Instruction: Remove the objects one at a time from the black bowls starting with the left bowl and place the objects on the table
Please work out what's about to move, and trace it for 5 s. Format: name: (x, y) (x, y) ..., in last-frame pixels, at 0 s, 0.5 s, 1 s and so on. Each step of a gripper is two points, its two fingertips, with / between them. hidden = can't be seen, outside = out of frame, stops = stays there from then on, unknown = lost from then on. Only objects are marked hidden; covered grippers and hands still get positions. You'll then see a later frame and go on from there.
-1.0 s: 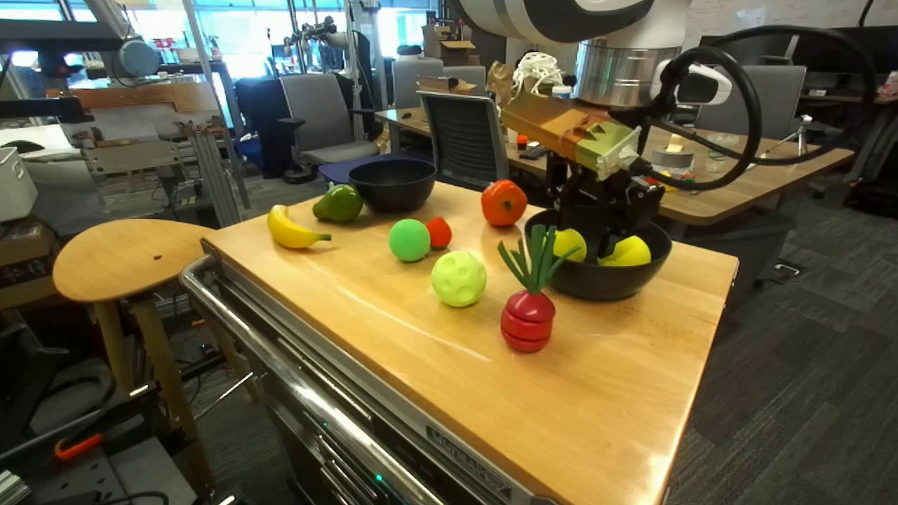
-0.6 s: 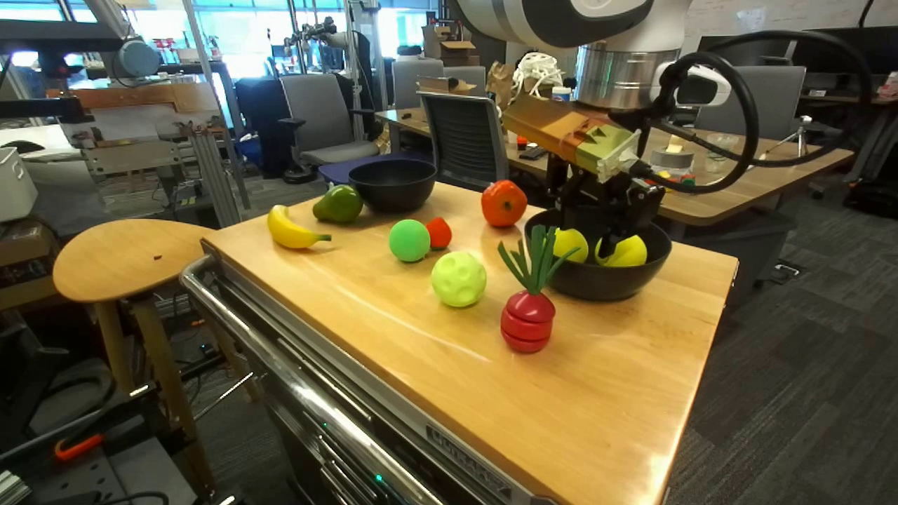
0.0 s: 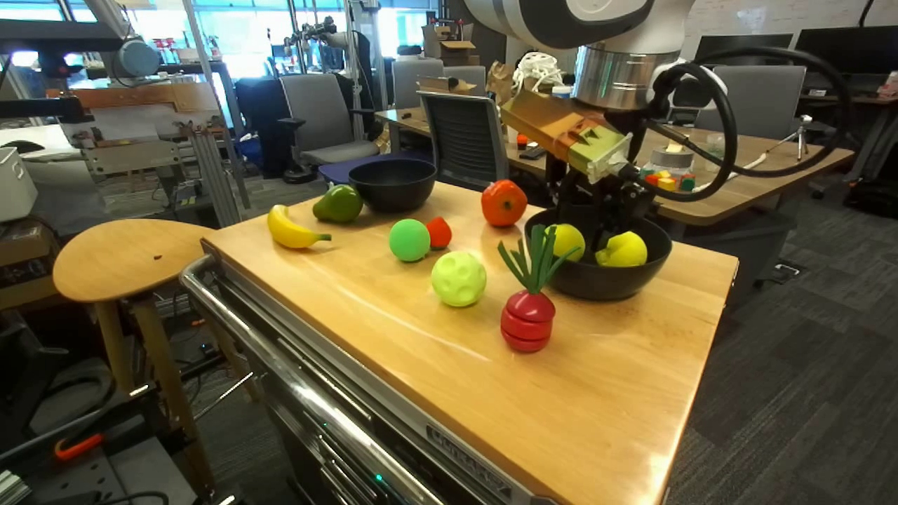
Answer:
yellow ball: (564, 244) (562, 245) (561, 245) (556, 239) (546, 206) (508, 153) (475, 190) (477, 229) (473, 239) stops
gripper: (597, 251)/(562, 226) (594, 250)/(561, 225) (580, 255)/(550, 232) (575, 253)/(554, 237) (570, 234)/(551, 220) (528, 140)/(504, 127) (495, 195)/(470, 186) (493, 223)/(464, 216) (525, 177)/(461, 166) (606, 122)/(547, 103) (647, 202)/(594, 168)

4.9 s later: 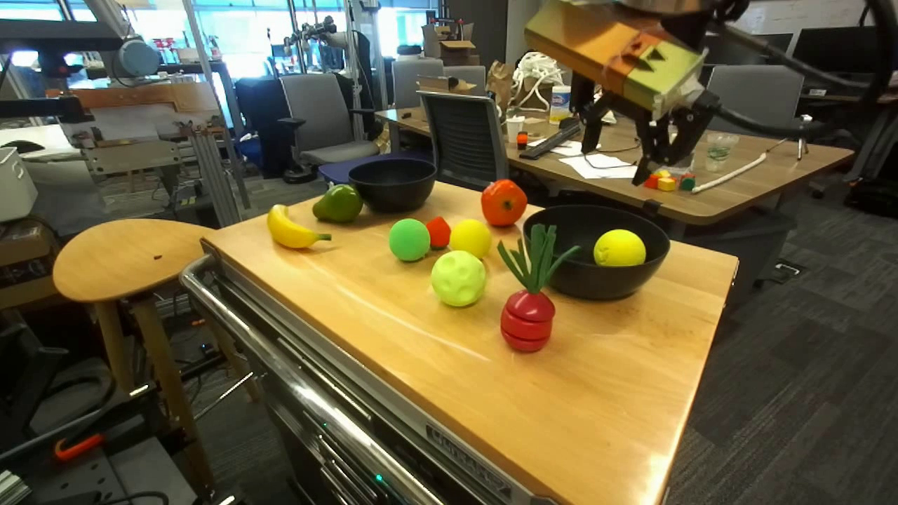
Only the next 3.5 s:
yellow lemon: (619, 251) (619, 251) (620, 251) (616, 242) (572, 189) (453, 192) (369, 276) (361, 275)
green ball: (410, 240) (410, 240) (410, 240) (410, 240) (410, 240) (408, 240) (390, 245) (400, 257)
gripper: (637, 183)/(590, 156) (655, 232)/(602, 195) (647, 267)/(592, 233) (644, 277)/(608, 257) (590, 209)/(555, 197) (467, 211)/(432, 202) (389, 291)/(350, 285) (389, 287)/(327, 288)

